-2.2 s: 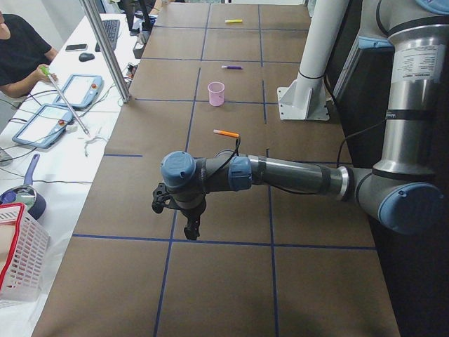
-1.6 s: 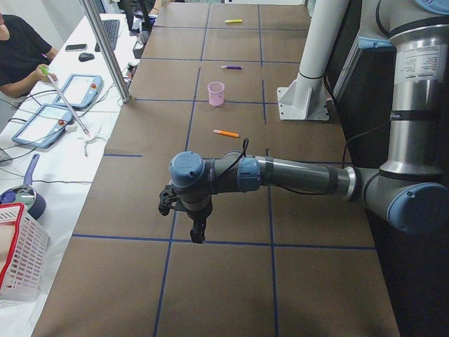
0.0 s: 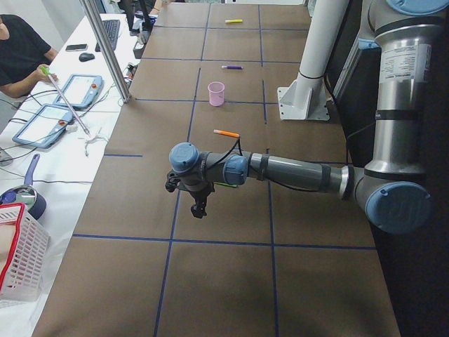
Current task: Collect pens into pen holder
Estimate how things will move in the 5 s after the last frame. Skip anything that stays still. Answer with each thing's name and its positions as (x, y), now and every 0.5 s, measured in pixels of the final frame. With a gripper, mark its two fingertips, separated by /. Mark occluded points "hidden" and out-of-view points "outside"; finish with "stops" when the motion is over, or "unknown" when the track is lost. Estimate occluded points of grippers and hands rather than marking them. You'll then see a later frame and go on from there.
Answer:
green pen: (224, 183) (224, 183) (224, 183) (224, 183) (224, 183) (223, 178) (216, 144) (208, 111) (209, 93) (210, 76) (210, 76)
robot's left gripper: (205, 214)/(213, 193) (211, 194)/(217, 176) (212, 186)/(218, 170) (215, 186)/(220, 173) (216, 186)/(220, 176) (218, 183)/(219, 180) (212, 159)/(213, 157) (203, 110)/(204, 108) (205, 82)/(207, 80) (205, 71)/(207, 69) (205, 70)/(206, 69)

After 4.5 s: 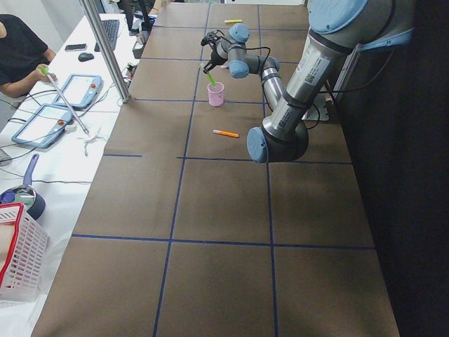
green pen: (210, 76) (210, 76) (211, 80) (214, 87) (216, 93) stops
robot's left gripper: (205, 71)/(207, 69) (205, 70)/(206, 69) (208, 74)/(209, 72) (208, 79)/(211, 73) (209, 84)/(215, 73) (202, 87)/(208, 75) (202, 100)/(205, 86) stops
robot's right gripper: (233, 1)/outside (233, 1)/outside (233, 1)/outside (233, 1)/outside (233, 1)/outside (231, 6)/(230, 1) (228, 13)/(227, 9) (228, 16)/(229, 11) (230, 19)/(231, 14) stops

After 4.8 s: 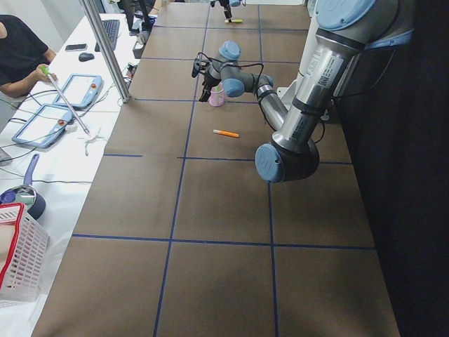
yellow pen: (234, 21) (234, 21) (234, 21) (234, 21) (233, 21) (231, 20) (229, 20) (226, 19) (218, 18) (212, 24) (207, 33)
robot's left gripper: (201, 101)/(204, 87) (201, 101)/(204, 86) (201, 101)/(204, 86) (201, 101)/(204, 86) (201, 100)/(204, 86) (201, 100)/(204, 86) (201, 100)/(204, 86) (201, 100)/(204, 85) (202, 100)/(205, 86) (203, 104)/(206, 89) (203, 112)/(207, 97)
robot's right gripper: (231, 21)/(231, 17) (231, 21)/(231, 17) (231, 21)/(232, 18) (231, 21)/(232, 18) (232, 21)/(232, 18) (232, 22)/(232, 19) (232, 21)/(232, 20) (225, 19)/(225, 18) (216, 17)/(216, 17) (209, 24)/(208, 23) (204, 39)/(203, 38)

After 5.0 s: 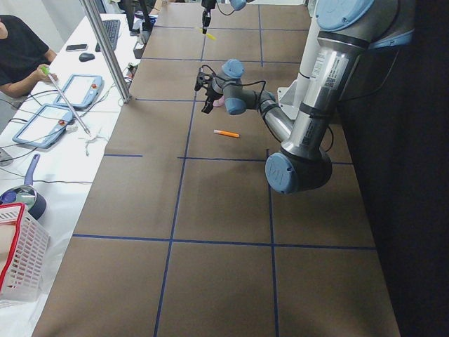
yellow pen: (207, 34) (208, 50) (208, 66) hidden hidden hidden hidden hidden hidden hidden hidden
robot's left gripper: (203, 112)/(207, 97) (203, 115)/(207, 100) (202, 118)/(208, 104) (202, 117)/(208, 103) (203, 117)/(209, 103) (208, 118)/(213, 104) (216, 123)/(220, 109) (218, 127)/(224, 115) (219, 131)/(226, 120) (220, 135)/(225, 125) (221, 136)/(225, 129)
robot's right gripper: (204, 40)/(203, 39) (206, 57)/(206, 56) (206, 71)/(206, 70) (209, 78)/(208, 77) (210, 81)/(210, 78) (211, 80)/(210, 75) (203, 65)/(202, 60) (198, 48)/(199, 45) stops

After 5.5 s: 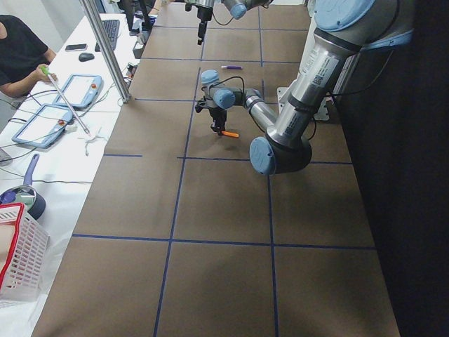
orange pen: (226, 133) (225, 127) (221, 113) (214, 95) (207, 77) (207, 77) (209, 79) (212, 84) (216, 92) stops
robot's left gripper: (221, 136)/(224, 131) (223, 132)/(224, 130) (215, 106)/(216, 104) (199, 83)/(200, 81) (202, 76)/(202, 73) (205, 76)/(205, 74) (206, 79)/(206, 76) (206, 84)/(208, 73) (202, 83)/(205, 67) (197, 86)/(199, 70) (196, 86)/(199, 70)
robot's right gripper: (199, 46)/(201, 43) (199, 46)/(201, 43) (199, 44)/(201, 41) (200, 39)/(203, 35) (201, 37)/(205, 34) (202, 37)/(205, 34) (202, 37)/(205, 34) (202, 38)/(205, 35) (209, 47)/(212, 42) (217, 62)/(221, 55) (223, 68)/(226, 61)

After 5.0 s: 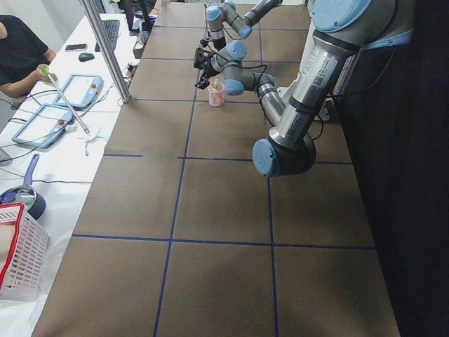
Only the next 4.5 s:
robot's left gripper: (196, 86)/(199, 70) (197, 87)/(199, 70) (197, 88)/(200, 71) (197, 88)/(200, 71) (197, 87)/(200, 71) (197, 87)/(200, 71) (199, 92)/(201, 76) (200, 97)/(203, 81) stops
robot's right gripper: (223, 68)/(226, 62) (226, 70)/(228, 63) (228, 71)/(230, 65) (229, 71)/(231, 66) (230, 70)/(230, 68) (225, 67)/(226, 66) (213, 65)/(214, 64) (207, 69)/(207, 68) (208, 74)/(208, 73) (210, 77)/(210, 75)

